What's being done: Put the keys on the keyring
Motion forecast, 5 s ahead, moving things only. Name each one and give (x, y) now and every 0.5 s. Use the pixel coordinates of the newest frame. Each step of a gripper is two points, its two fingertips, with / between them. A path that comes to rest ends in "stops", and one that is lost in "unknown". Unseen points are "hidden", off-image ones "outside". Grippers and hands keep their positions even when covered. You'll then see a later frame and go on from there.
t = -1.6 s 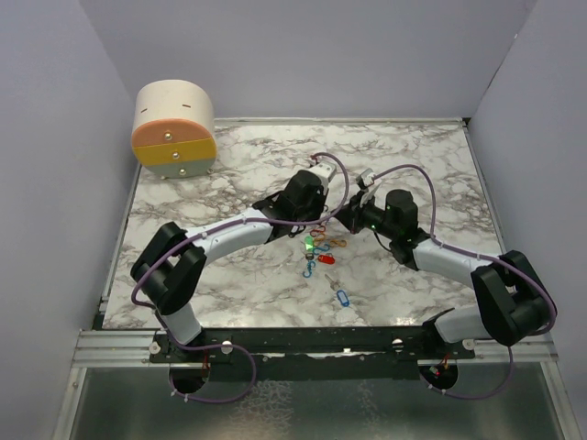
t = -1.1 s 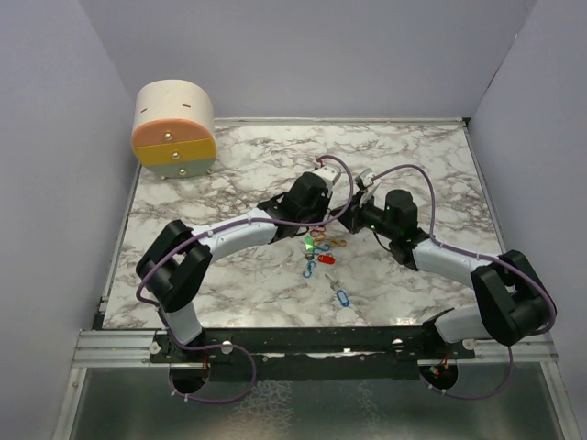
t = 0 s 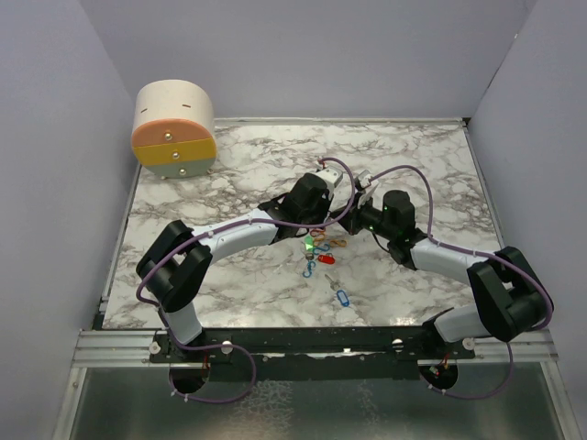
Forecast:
key with blue tag: hidden hidden hidden hidden hidden (331, 217) (332, 217) (335, 217) (339, 215) (343, 203) (336, 185)
robot's left gripper: (325, 213)/(325, 214) (325, 213)/(325, 213) (326, 212)/(326, 213) (325, 212)/(326, 213) (326, 212)/(327, 212) (327, 215)/(328, 215) (328, 215)/(328, 215) (319, 207)/(335, 216) (309, 203)/(327, 213) (295, 197)/(323, 209) (284, 197)/(314, 207)
robot's right gripper: (330, 214)/(330, 214) (330, 215)/(330, 214) (330, 215)/(330, 214) (330, 214)/(331, 213) (332, 212)/(332, 212) (333, 211)/(334, 210) (335, 210)/(336, 209) (337, 208)/(338, 207) (338, 207)/(339, 207) (345, 198)/(346, 198) (339, 177)/(340, 177)

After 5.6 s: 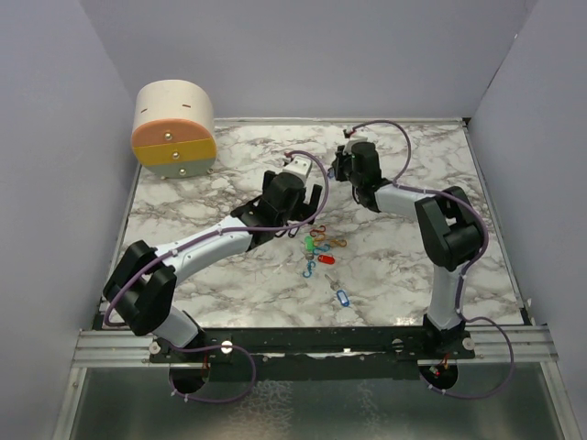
key with yellow tag: hidden hidden (299, 196) (299, 196) (299, 196) (299, 196) (300, 197) (312, 201) (326, 198) (340, 199) (345, 198)
robot's left gripper: (281, 195)/(312, 204) (279, 194)/(310, 203) (274, 193)/(305, 200) (270, 194)/(300, 200) (267, 196)/(296, 201) (263, 198)/(292, 203) (264, 198)/(292, 203) (270, 199)/(296, 205) (281, 204)/(306, 211) (298, 210)/(321, 219) (300, 243)/(321, 254)
robot's right gripper: (333, 163)/(336, 163) (335, 179)/(347, 177) (327, 196)/(336, 193) (309, 189)/(314, 187) (301, 193)/(306, 192) (299, 193)/(302, 193) (300, 195)/(301, 194) (314, 196)/(315, 196) (329, 195)/(330, 195) (346, 192)/(347, 192) (351, 191)/(352, 191)

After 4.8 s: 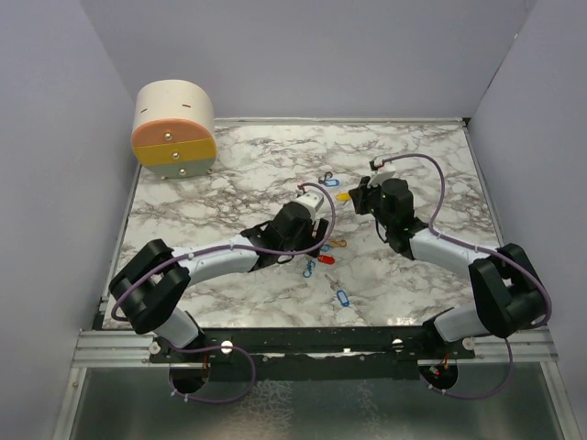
key with yellow tag: (344, 197) (346, 199) (348, 198) (349, 197) (349, 197) (347, 199) (332, 209) (326, 217) stops
robot's left gripper: (301, 231)/(323, 241) (301, 251)/(323, 262) (299, 257)/(318, 267) (301, 261)/(316, 268) (309, 264)/(310, 265) (308, 248)/(308, 248) (303, 215)/(303, 215) (308, 207)/(308, 207) (312, 210)/(313, 210) (317, 210)/(317, 210) (318, 212)/(319, 212)
robot's right gripper: (350, 191)/(351, 191) (352, 193)/(353, 192) (354, 192)/(355, 191) (355, 191)/(356, 190) (355, 191)/(356, 190) (355, 191)/(356, 191) (337, 202)/(338, 201) (322, 213)/(322, 212) (319, 216)/(320, 215) (320, 214)/(321, 213) (322, 211)/(323, 211)

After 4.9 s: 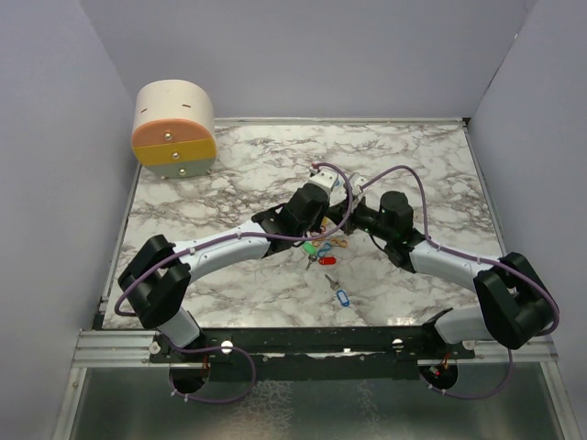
key with yellow tag: (325, 221) hidden hidden hidden hidden hidden hidden hidden (305, 223) stops
robot's left gripper: (318, 211)/(319, 212) (320, 213)/(320, 213) (320, 213)/(320, 213) (320, 212)/(320, 212) (316, 209)/(317, 209) (319, 209)/(319, 210) (320, 210)/(320, 210) (285, 219)/(303, 224) (264, 214)/(293, 217) stops
robot's right gripper: (322, 212)/(323, 211) (324, 210)/(325, 209) (326, 209)/(327, 208) (324, 211)/(328, 206) (323, 212)/(329, 206) (322, 212)/(328, 205) (324, 209)/(330, 203) (315, 211)/(321, 206) (303, 223)/(308, 219) (302, 230)/(306, 226) (304, 228)/(305, 227)

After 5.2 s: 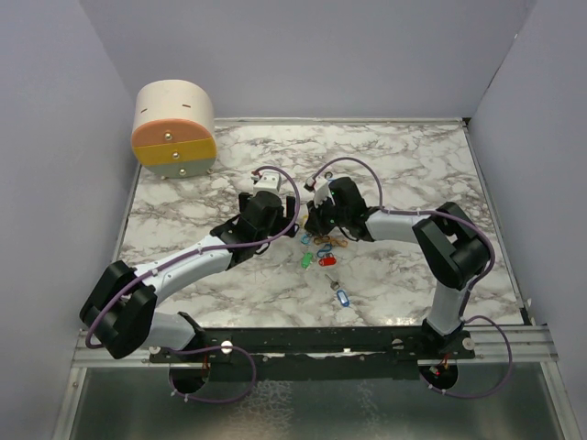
key with yellow tag: (305, 223) (317, 230) (319, 222) (320, 221) (320, 220) (320, 219) (321, 217) (321, 212) (320, 210) (329, 207) (346, 186)
blue S-shaped clip: (306, 237) (312, 230) (314, 225) (315, 224) (315, 223) (315, 223) (316, 221) (318, 217) (322, 217) (326, 213) (345, 189)
robot's left gripper: (261, 214)/(291, 217) (263, 214)/(293, 217) (278, 214)/(305, 220) (298, 218)/(317, 225) (308, 221)/(317, 225) (315, 223)/(316, 224) (315, 224)/(315, 224) (313, 223)/(313, 223) (301, 217)/(317, 223) (289, 212)/(312, 218) (285, 213)/(312, 220)
robot's right gripper: (304, 227)/(305, 226) (314, 219)/(314, 219) (316, 213)/(317, 212) (317, 212)/(318, 212) (318, 212)/(319, 211) (319, 212)/(319, 211) (321, 210)/(322, 209) (325, 207)/(326, 206) (328, 205)/(329, 205) (331, 202)/(332, 202) (341, 183)/(342, 183)

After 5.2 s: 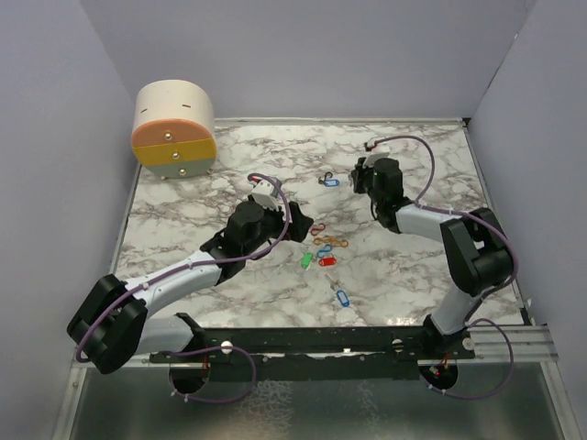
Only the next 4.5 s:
key with yellow tag: (352, 178) hidden hidden hidden hidden hidden (371, 185) stops
robot's left gripper: (285, 212)/(312, 219) (285, 213)/(312, 220) (285, 218)/(312, 224) (282, 221)/(308, 225) (283, 222)/(307, 227) (282, 225)/(306, 229) (287, 227)/(310, 233) (299, 230)/(322, 238) stops
robot's right gripper: (351, 172)/(352, 172) (354, 165)/(363, 164) (345, 188)/(358, 185) (334, 205)/(346, 199) (329, 203)/(339, 198) (324, 217)/(333, 213) (335, 241)/(342, 238) (335, 256)/(341, 254) (334, 258)/(338, 256) (335, 255)/(336, 255)

